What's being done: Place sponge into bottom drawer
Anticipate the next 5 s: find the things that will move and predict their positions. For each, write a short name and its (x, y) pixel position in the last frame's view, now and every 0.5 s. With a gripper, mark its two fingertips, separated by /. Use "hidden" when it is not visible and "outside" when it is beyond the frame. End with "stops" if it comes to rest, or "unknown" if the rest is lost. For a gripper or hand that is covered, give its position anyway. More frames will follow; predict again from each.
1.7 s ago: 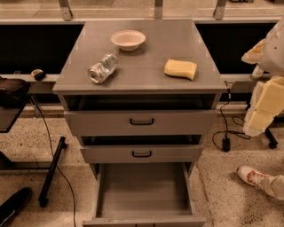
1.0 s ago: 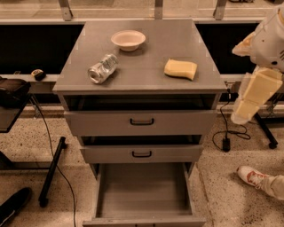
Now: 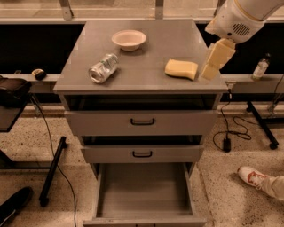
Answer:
yellow sponge: (181, 70) (181, 70) (181, 70) (180, 70) (177, 73) (177, 74) (184, 68) (192, 62) (187, 67) (177, 86) (164, 123)
robot gripper: (203, 81)/(206, 29) (193, 82)/(198, 37) (183, 82)/(190, 45) (176, 82)/(183, 54) (173, 80)/(178, 66) (174, 79)/(179, 67) (181, 73)/(185, 61) (187, 68)/(192, 54) (182, 75)/(187, 59) (171, 92)/(177, 77) (157, 126)/(162, 116)

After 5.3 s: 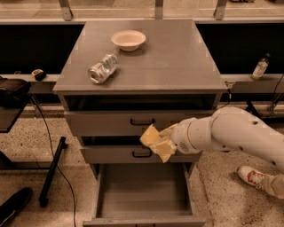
yellow sponge: (158, 143) (158, 148) (163, 163) (166, 178) (163, 182) (156, 184) (150, 185) (141, 195) (138, 199) (138, 199) (140, 201)
robot gripper: (151, 148)/(157, 137) (152, 152)/(157, 142) (158, 164)/(162, 157) (161, 178)/(165, 172) (158, 182)/(162, 177) (153, 184)/(156, 180) (148, 185)/(149, 182) (140, 194)/(141, 192) (137, 198)/(138, 196) stops

